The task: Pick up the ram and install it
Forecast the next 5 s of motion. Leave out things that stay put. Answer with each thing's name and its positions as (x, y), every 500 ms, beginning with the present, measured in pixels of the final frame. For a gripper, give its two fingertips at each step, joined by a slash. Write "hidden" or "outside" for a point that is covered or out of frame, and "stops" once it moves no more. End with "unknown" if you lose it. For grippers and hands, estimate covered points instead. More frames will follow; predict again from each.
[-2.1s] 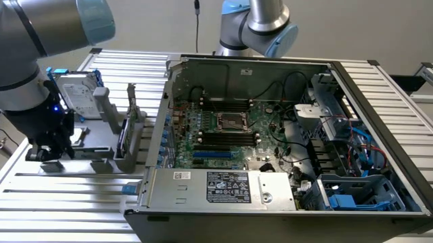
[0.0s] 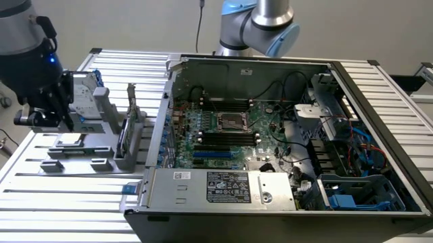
green RAM stick: (68, 128) (73, 119) (78, 111) (90, 108) (102, 104) (114, 101) (127, 100) (141, 99) (155, 98) (168, 97) (179, 95)
gripper: (68, 127)/(67, 129) (74, 119)/(73, 121) (82, 110)/(81, 112) (90, 102)/(89, 104) (103, 99)/(102, 101) (116, 99)/(116, 101) (130, 99)/(130, 100) (144, 98)/(144, 100) (158, 97)/(157, 99) (171, 96)/(170, 97) (182, 94)/(181, 95)

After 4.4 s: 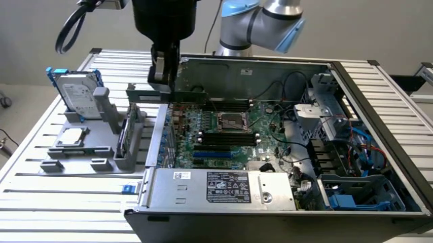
green RAM stick: (166, 97) (177, 95) (187, 93) (195, 91) (204, 92) (213, 93) (224, 96) (233, 99) (234, 102) (235, 104) (234, 106)
gripper: (168, 96)/(168, 98) (180, 94)/(179, 96) (188, 92)/(188, 94) (196, 90)/(195, 92) (203, 89)/(203, 91) (214, 92)/(214, 93) (225, 95)/(225, 96) (234, 98)/(235, 99) (236, 101)/(236, 102) (235, 104)/(235, 105) (234, 106)/(234, 107)

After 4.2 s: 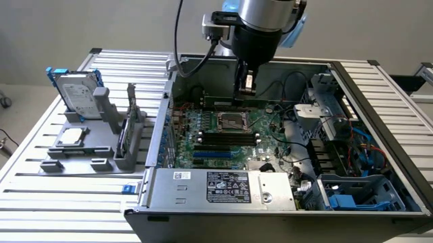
green RAM stick: (235, 103) (235, 105) (234, 106) (234, 108) (234, 109) (234, 109) (234, 109) (234, 109) (234, 109) (233, 112) (232, 115)
gripper: (236, 102)/(236, 103) (235, 105)/(235, 106) (235, 106)/(235, 107) (235, 107)/(235, 109) (235, 107)/(235, 109) (235, 107)/(235, 109) (235, 107)/(235, 109) (235, 107)/(235, 109) (235, 109)/(235, 110) (234, 111)/(234, 113) (233, 114)/(233, 116)

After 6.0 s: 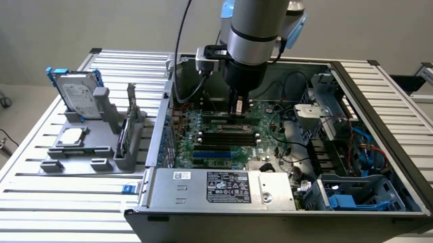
green RAM stick: (231, 121) (231, 124) (230, 126) (230, 129) (230, 132) (229, 133) stops
gripper: (231, 120)/(231, 121) (231, 122)/(231, 124) (230, 125)/(230, 126) (230, 127)/(230, 129) (229, 130)/(229, 131) (229, 132)/(229, 133) stops

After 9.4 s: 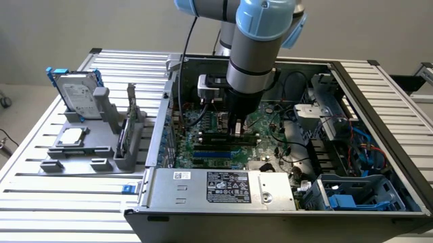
gripper: (230, 135)/(230, 139) (230, 134)/(230, 138) (231, 131)/(231, 135) stops

